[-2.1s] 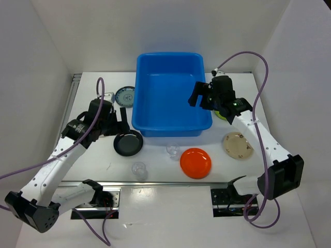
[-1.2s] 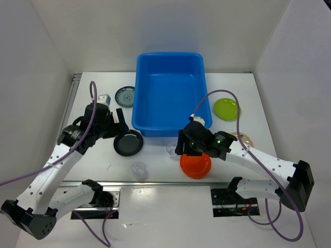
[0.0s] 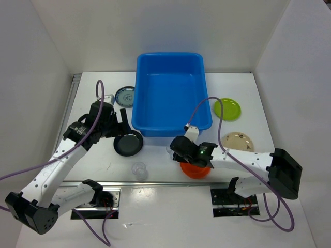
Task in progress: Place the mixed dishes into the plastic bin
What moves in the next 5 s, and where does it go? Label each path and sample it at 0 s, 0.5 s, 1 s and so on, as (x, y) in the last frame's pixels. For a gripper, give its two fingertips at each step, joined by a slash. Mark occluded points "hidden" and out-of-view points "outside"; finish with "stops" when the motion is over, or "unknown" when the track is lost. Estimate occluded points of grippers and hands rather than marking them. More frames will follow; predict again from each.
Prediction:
clear plastic cup: (173, 150) (173, 150) hidden hidden (174, 151) hidden (176, 139) (180, 105) (195, 101) (191, 109) (190, 110)
robot's right gripper: (174, 154)/(179, 155) (173, 151)/(179, 152) (175, 152)/(181, 154) (176, 149)/(182, 151) (178, 147)/(183, 149) (180, 150)/(180, 150) (179, 154)/(179, 154) (189, 105)/(189, 105) (203, 101)/(203, 101) (197, 107)/(197, 107) (191, 107)/(197, 108)

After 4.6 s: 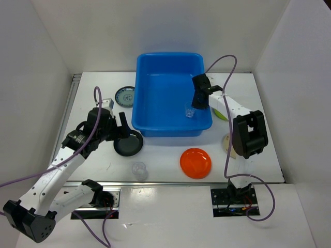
clear plastic cup: (139, 170) (139, 170) (139, 170) (139, 170) (139, 170) (139, 170) (139, 170) (139, 169) (142, 160) (175, 113) (185, 99)
robot's left gripper: (113, 132)/(130, 130) (113, 133)/(130, 130) (121, 140)/(130, 139) (120, 158)/(134, 156) (121, 162)/(135, 158) (123, 163)/(135, 159) (125, 166)/(135, 162) (130, 170)/(134, 169) (139, 162)/(139, 162) (172, 114)/(172, 114) (181, 92)/(181, 92)
robot's right gripper: (197, 108)/(197, 108) (191, 105)/(198, 106) (205, 78)/(214, 81) (213, 71)/(223, 75) (208, 76)/(219, 80) (204, 81)/(215, 84) (207, 81)/(219, 85) (211, 82)/(224, 85) (212, 82)/(225, 86) (213, 82)/(226, 85) (214, 105)/(226, 110)

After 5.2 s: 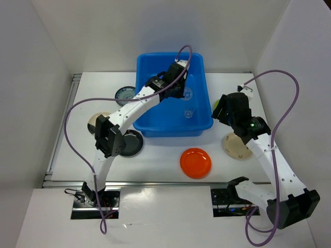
clear plastic cup: (186, 94) (185, 98) (187, 104) (189, 107) stops
green plate: (227, 110) (227, 110) (227, 110) (227, 110) (227, 110) (227, 109) (226, 108) (224, 106) (227, 99) (216, 83) (179, 52)
robot's left gripper: (180, 93)/(180, 93) (180, 98)/(180, 98) (181, 102)/(181, 102) (179, 104)/(189, 106) (167, 77)/(183, 79) (123, 99)/(138, 98) (119, 103)/(133, 100) (119, 108)/(134, 105) (119, 108)/(134, 105) (121, 109)/(135, 106) (117, 103)/(132, 100)
robot's right gripper: (215, 111)/(227, 117) (214, 113)/(226, 119) (213, 117)/(225, 123) (213, 117)/(224, 123) (232, 114)/(241, 122) (233, 118)/(239, 124) (231, 116)/(234, 121) (232, 115)/(232, 115) (236, 108)/(236, 108) (241, 98)/(241, 98) (201, 46)/(201, 46)

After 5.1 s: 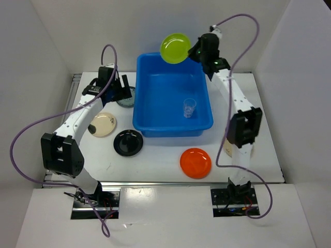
green plate: (175, 48) (171, 73) (169, 87) (171, 88) stops
blue patterned plate: (127, 97) (127, 97) (127, 97) (127, 97) (128, 96) (131, 93) (122, 79) (129, 50) (173, 71) (177, 82) (176, 86)
robot's left gripper: (115, 98)/(130, 94) (104, 100)/(119, 95) (106, 102)/(120, 97) (102, 93)/(109, 87) (111, 100)/(115, 95) (122, 96)/(122, 96) (104, 83)/(104, 83) (117, 47)/(117, 47) (163, 69)/(163, 69) (167, 81)/(167, 81) (165, 84)/(165, 84)
robot's right gripper: (190, 52)/(190, 52) (179, 82)/(179, 82) (179, 85)/(181, 86) (174, 82)/(179, 84) (188, 64)/(194, 66) (191, 74)/(198, 76) (197, 78)/(203, 79) (204, 82)/(211, 85) (215, 81)/(224, 85) (221, 85)/(229, 89) (222, 89)/(230, 93)

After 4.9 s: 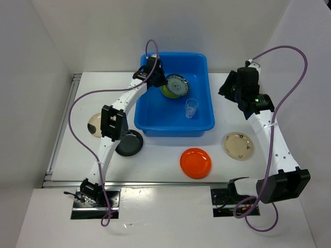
cream plate with dark patch: (102, 125) (102, 125) (102, 125) (102, 125) (102, 125) (102, 125) (102, 124) (103, 123) (103, 123) (101, 104) (127, 53)
robot's left gripper: (166, 83)/(166, 83) (160, 86)/(164, 85) (160, 79)/(172, 74) (122, 53)/(136, 45) (88, 124)/(100, 113) (90, 140)/(99, 128) (95, 140)/(99, 130) (97, 138)/(99, 130) (97, 135)/(97, 133) (94, 117)/(94, 117) (107, 54)/(107, 54)
robot's right gripper: (221, 89)/(230, 93) (222, 91)/(231, 95) (222, 93)/(231, 98) (217, 96)/(225, 100) (213, 99)/(221, 102) (212, 104)/(220, 107) (212, 104)/(221, 107) (212, 104)/(221, 107) stops

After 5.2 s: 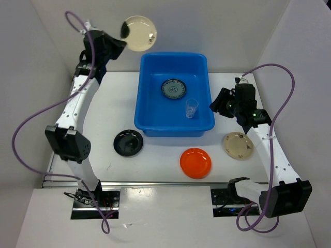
cream plate with dark patch: (139, 33) (177, 74) (176, 82) (173, 87) stops
robot's left gripper: (126, 43)/(126, 43) (166, 82)/(166, 82) (165, 82)/(165, 82) (160, 90)/(166, 86) (154, 87)/(163, 82) (116, 58)/(125, 51) (101, 137)/(109, 129) (111, 159)/(117, 150) (116, 155)/(121, 146) (119, 156)/(121, 150) (119, 152)/(120, 151)
robot's right gripper: (210, 106)/(219, 109) (212, 107)/(220, 110) (213, 108)/(222, 112) (214, 110)/(223, 114) (213, 111)/(222, 114) (207, 111)/(215, 113) (203, 112)/(212, 114) (204, 113)/(213, 115) stops

